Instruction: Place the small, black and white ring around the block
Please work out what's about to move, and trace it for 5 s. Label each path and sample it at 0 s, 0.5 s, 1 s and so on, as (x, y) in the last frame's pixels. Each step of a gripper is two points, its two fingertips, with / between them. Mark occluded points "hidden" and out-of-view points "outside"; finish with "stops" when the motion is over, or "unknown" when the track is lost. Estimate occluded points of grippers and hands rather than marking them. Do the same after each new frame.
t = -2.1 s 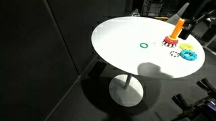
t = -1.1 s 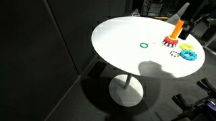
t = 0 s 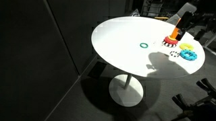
gripper: (196, 40)/(179, 40) (199, 42)/(183, 43) (198, 42)/(182, 43) (197, 42)/(181, 43) (189, 43)/(174, 44) (183, 43)/(170, 45) (181, 41)/(170, 44) (180, 40)/(171, 44) (179, 42)/(170, 46) (180, 44)/(171, 47) (180, 45)/(172, 48)

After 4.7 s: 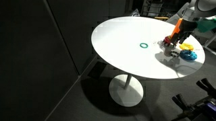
small black and white ring: (174, 54) (174, 54) (174, 54) (174, 54) (174, 54) (174, 52) (174, 46) (177, 37) (180, 28) (182, 21) (185, 18)
gripper: (180, 44)/(171, 48) (178, 46)/(171, 50) (177, 49)/(170, 53) (177, 51)/(171, 55) (176, 53)/(172, 56) (176, 52)/(171, 54) (176, 45)/(171, 47) (180, 37)/(174, 39) (184, 28)/(177, 29) (187, 20)/(179, 21) (190, 18)/(182, 18)

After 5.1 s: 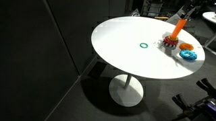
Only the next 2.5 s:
small black and white ring: (186, 18) (185, 20) (183, 20) (182, 18) (181, 21) (176, 32)
gripper: (191, 18)/(182, 18) (190, 20)/(182, 20) (188, 21)/(180, 21) (187, 19)/(178, 18) (185, 22)/(178, 21) (185, 24)/(176, 23)

